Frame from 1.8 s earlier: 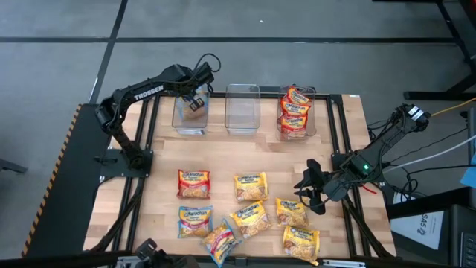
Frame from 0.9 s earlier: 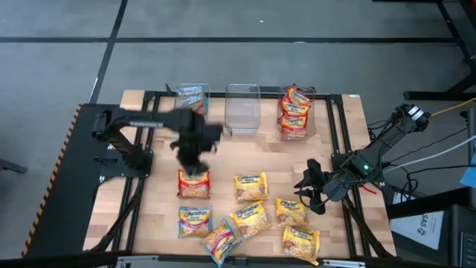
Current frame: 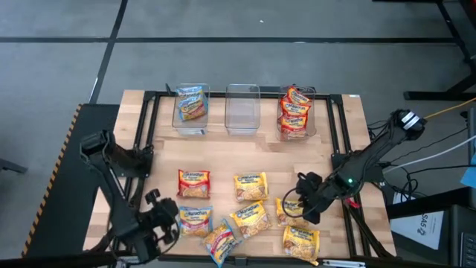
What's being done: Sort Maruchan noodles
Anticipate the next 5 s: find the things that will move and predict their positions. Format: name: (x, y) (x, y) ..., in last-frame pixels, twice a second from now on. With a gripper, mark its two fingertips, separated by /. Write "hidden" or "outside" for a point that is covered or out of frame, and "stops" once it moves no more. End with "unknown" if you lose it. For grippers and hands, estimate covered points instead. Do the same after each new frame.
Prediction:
blue noodle packet: (196, 222) (196, 222) (196, 221) (198, 219) (197, 218) (198, 193) (197, 155) (193, 117) (190, 103) (190, 109) (190, 111)
robot's left gripper: (177, 208)/(178, 211) (178, 209)/(181, 213) (178, 210)/(183, 214) (183, 212)/(184, 212) (186, 213)/(186, 213) (185, 185)/(185, 185) (196, 144)/(196, 144) (186, 108)/(186, 108) (181, 97)/(181, 97) (188, 94)/(188, 94) (187, 93)/(187, 93)

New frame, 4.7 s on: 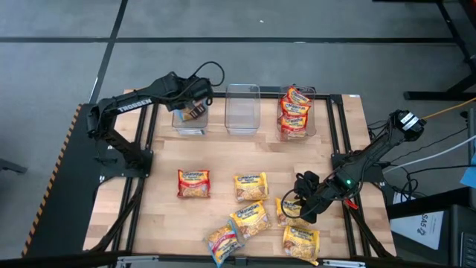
yellow noodle packet: (292, 213) (292, 213) (292, 213) (292, 213) (292, 213) (292, 213) (292, 213) (291, 212) (284, 204) (276, 193) (268, 182)
robot's left gripper: (187, 93)/(187, 93) (186, 93)/(186, 93) (191, 93)/(191, 93) (192, 95)/(192, 95) (193, 92)/(194, 93) (196, 99)/(198, 101) (193, 162)/(194, 165) (190, 202)/(190, 205) (191, 202)/(191, 204) (193, 198)/(194, 201) (195, 195)/(196, 198)
robot's right gripper: (294, 204)/(295, 199) (294, 203)/(295, 199) (294, 204)/(295, 199) (294, 204)/(295, 199) (294, 204)/(295, 199) (294, 204)/(295, 199) (293, 203)/(294, 198) (295, 206)/(296, 201) (290, 215)/(292, 203) (281, 202)/(281, 201) (274, 188)/(274, 188)

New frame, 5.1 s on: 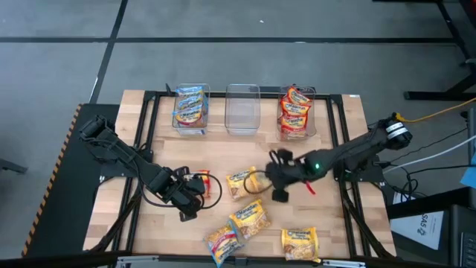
yellow noodle packet: (266, 180) (251, 131) (237, 92) (240, 88) (242, 84) (241, 95) (239, 105) stops
yellow noodle packet: (244, 184) (244, 184) (244, 184) (244, 184) (244, 184) (244, 184) (244, 184) (244, 184) (243, 184) (241, 186) (240, 172)
robot's right gripper: (270, 178)/(270, 178) (251, 108)/(251, 108) (241, 88)/(241, 88) (244, 84)/(244, 84) (247, 81)/(247, 80) (244, 83)/(248, 79) (240, 118)/(241, 115) (253, 161)/(254, 155) (240, 175)/(240, 170) (240, 182)/(240, 177) (235, 172)/(235, 172)

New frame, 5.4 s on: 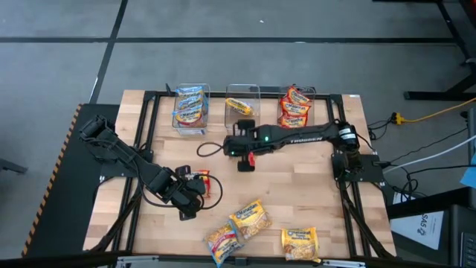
yellow noodle packet: (239, 107) (239, 107) (240, 106) (241, 102) (242, 98) stops
yellow noodle packet: (240, 150) (241, 128) (241, 112) stops
red noodle packet: (194, 184) (194, 184) (194, 184) (194, 184) (194, 184) (194, 184) (194, 184) (198, 187) (195, 183) (204, 170) (218, 156)
robot's left gripper: (196, 193)/(197, 196) (196, 193)/(197, 196) (196, 192)/(197, 195) (196, 191)/(197, 194) (196, 191)/(197, 194) (196, 191)/(197, 194) (192, 174)/(193, 178) (190, 174)/(192, 182) (187, 176)/(188, 178) (194, 171)/(194, 171) (210, 153)/(210, 153)
robot's right gripper: (239, 145)/(239, 145) (241, 108)/(241, 108) (236, 109)/(236, 109) (240, 102)/(240, 102) (241, 101)/(243, 96) (262, 136)/(264, 132) (278, 158)/(279, 154) (297, 175)/(299, 170) (296, 182)/(298, 178) (293, 178)/(296, 174) (298, 173)/(300, 169)

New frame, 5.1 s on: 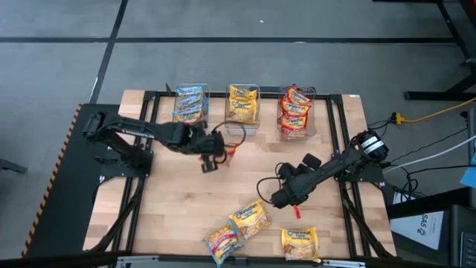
red noodle packet: (221, 153) (250, 131) (276, 112) (285, 109) (295, 106) (292, 108) (289, 111) (286, 114) stops
robot's left gripper: (215, 147)/(215, 147) (240, 114)/(240, 114) (273, 102)/(273, 102) (289, 102)/(289, 102) (293, 94)/(293, 94) (295, 90)/(295, 93) (280, 107)/(280, 110) (233, 149)/(234, 151) (183, 179)/(183, 182) (180, 183)/(180, 184) (184, 184)/(184, 186)
robot's right gripper: (300, 173)/(302, 169) (309, 189)/(313, 185) (313, 203)/(317, 200) (309, 211)/(313, 207) (303, 220)/(306, 217) (303, 221)/(306, 218) (303, 221)/(306, 217) (294, 213)/(297, 209) (292, 211)/(295, 207) (276, 206)/(278, 201) (259, 204)/(262, 197)

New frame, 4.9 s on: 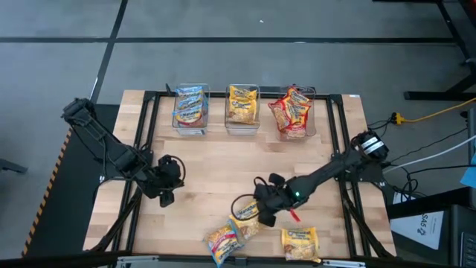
blue noodle packet: (224, 243) (221, 244) (218, 245) stops
yellow noodle packet: (250, 220) (248, 216) (246, 212) (244, 208) (242, 202) (240, 196) (241, 197) (240, 197) (236, 179) (231, 150) (239, 107)
robot's right gripper: (261, 204)/(263, 198) (256, 211)/(260, 201) (250, 212)/(252, 207) (249, 196)/(249, 196) (246, 181)/(246, 181) (240, 184)/(242, 175) (238, 187)/(241, 176) (239, 189)/(241, 182) (237, 183)/(237, 183) (230, 148)/(230, 148) (238, 99)/(238, 99)

